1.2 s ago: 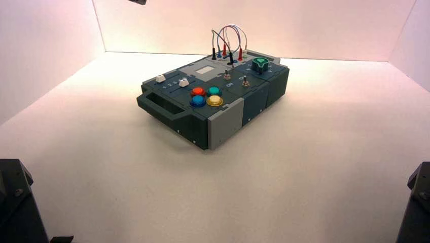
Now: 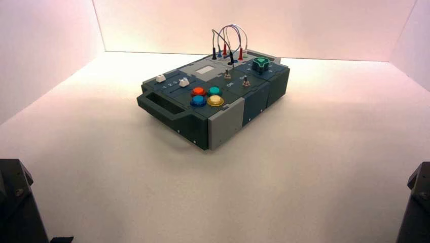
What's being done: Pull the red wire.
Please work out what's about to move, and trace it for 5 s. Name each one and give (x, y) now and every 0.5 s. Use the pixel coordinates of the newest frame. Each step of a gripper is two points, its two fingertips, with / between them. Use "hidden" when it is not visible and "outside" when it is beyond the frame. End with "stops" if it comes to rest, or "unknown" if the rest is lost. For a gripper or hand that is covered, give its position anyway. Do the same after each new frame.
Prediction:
robot's left gripper: outside (155, 2)/(155, 2) (158, 5)/(158, 5) (163, 1)/(163, 1) (168, 3)/(168, 3) (158, 5)/(158, 5) stops
robot's right gripper: outside outside outside (284, 14)/(298, 12) (269, 25)/(282, 22) (249, 41)/(262, 38) (244, 45)/(257, 42) (237, 46)/(249, 43) (237, 48)/(249, 45) (237, 50)/(248, 46) (239, 51)/(247, 49)

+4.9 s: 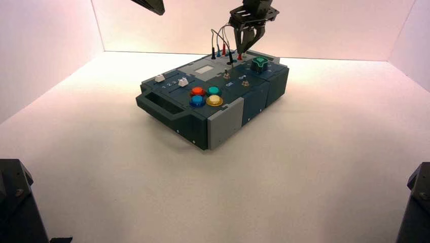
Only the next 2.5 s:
robot's right gripper: (240, 51)/(247, 48) (243, 49)/(243, 49) (244, 39)/(245, 38) (242, 37)/(255, 34) (249, 24)/(263, 21) (261, 32)/(276, 29)

